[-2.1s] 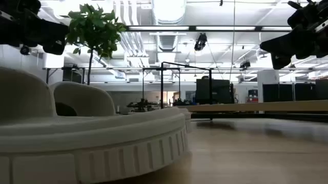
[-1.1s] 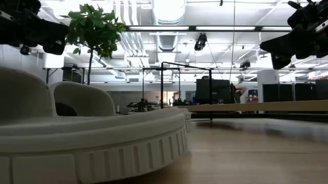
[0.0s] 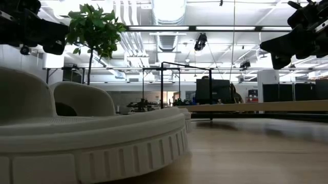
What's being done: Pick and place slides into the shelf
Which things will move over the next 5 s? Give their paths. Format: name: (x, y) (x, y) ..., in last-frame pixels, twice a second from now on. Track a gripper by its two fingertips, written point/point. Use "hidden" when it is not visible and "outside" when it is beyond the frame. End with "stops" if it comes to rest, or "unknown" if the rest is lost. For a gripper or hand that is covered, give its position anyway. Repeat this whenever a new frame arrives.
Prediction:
robot's left gripper: (68, 34)/(68, 34) (68, 34)/(68, 34) (68, 34)/(68, 34) (68, 34)/(68, 34) (68, 34)/(68, 34) (68, 34)/(68, 34) (68, 34)/(68, 34) (69, 24)/(69, 24) (69, 12)/(69, 12) outside outside
robot's right gripper: (261, 47)/(261, 47) (261, 47)/(261, 47) (261, 47)/(261, 47) (261, 47)/(261, 47) (261, 47)/(261, 47) (261, 47)/(261, 47) (261, 47)/(261, 47) (261, 47)/(261, 47) (260, 45)/(260, 45) outside outside

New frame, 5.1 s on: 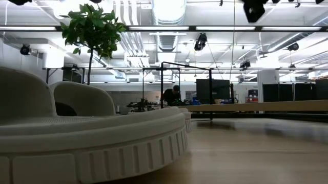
robot's right gripper: outside (224, 4)/(220, 14) (222, 15)/(219, 25) (198, 21)/(196, 28) (183, 6)/(175, 10) (153, 27)/(149, 25) (150, 24)/(145, 24) (129, 52)/(123, 45) (105, 80)/(102, 70) (97, 95)/(95, 85) (96, 92)/(95, 85)

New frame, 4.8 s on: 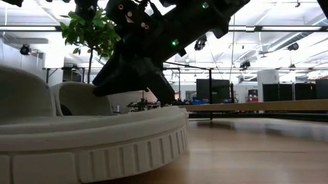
white slide sandal: (104, 114) (102, 115) (101, 113) (101, 109) (102, 107) (104, 111) (105, 114) (103, 112) (103, 114) (103, 114) (103, 111)
robot's right gripper: (96, 92)/(95, 84) (97, 91)/(98, 88) (94, 91)/(94, 91) (97, 79)/(97, 79) (97, 80)/(97, 80) (101, 88)/(101, 88) (101, 90)/(101, 88) (93, 94)/(92, 86) (89, 105)/(87, 94) (78, 108)/(79, 97) (77, 105)/(78, 95)

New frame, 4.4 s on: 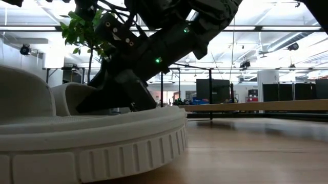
white slide sandal: (103, 114) (103, 112) (104, 110) (107, 103) (121, 66) (166, 29) (196, 18) (211, 11) (211, 3) (208, 1) (205, 0)
robot's left gripper: outside outside outside outside outside outside (134, 16)/(131, 16) (156, 19)/(156, 24) (160, 7)/(161, 13) (163, 3)/(164, 9) outside/(166, 2)
robot's right gripper: (78, 108)/(79, 97) (77, 105)/(78, 95) (78, 102)/(78, 99) (83, 96)/(83, 96) (100, 60)/(100, 60) (144, 21)/(144, 21) (180, 34)/(180, 34) (194, 10)/(194, 10) (195, 8)/(195, 8) (191, 5)/(191, 5) outside

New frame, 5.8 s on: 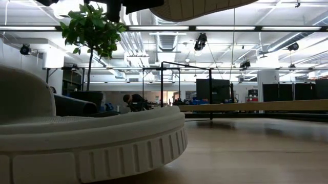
white slide sandal: (204, 0) (203, 3) (205, 13) (207, 23) (207, 32) (205, 40) (204, 51) (202, 65) (198, 77) (196, 84) (194, 90)
robot's left gripper: (164, 2)/(164, 2) (162, 4)/(162, 4) (161, 6)/(162, 7) (177, 25)/(177, 26) (181, 33)/(181, 34) (177, 43)/(177, 44) (175, 48)/(175, 49) (178, 69)/(178, 71) (177, 76)/(177, 77) (174, 81)/(174, 82) (169, 89)/(169, 90)
robot's right gripper: (189, 1)/(188, 1) (206, 5)/(205, 5) outside (233, 7)/(235, 10) (233, 7)/(234, 10) outside outside stops

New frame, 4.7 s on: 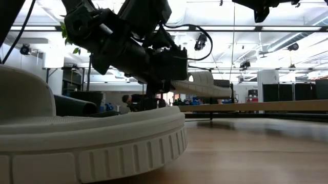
white slide sandal: (195, 87) (193, 92) (194, 96) stops
robot's left gripper: (173, 85)/(173, 86) (170, 90)/(170, 91) (170, 95)/(170, 96) (170, 94)/(170, 98) (170, 93)/(169, 105) (168, 93)/(166, 107) (166, 90)/(163, 103) (152, 63)/(151, 76) (146, 33)/(148, 38) (130, 24)/(131, 24) outside
robot's right gripper: outside outside outside outside outside/(231, 0) outside/(231, 2) outside/(231, 2) outside/(232, 1) (230, 6)/(229, 9) (212, 21)/(212, 22) (202, 43)/(202, 43)

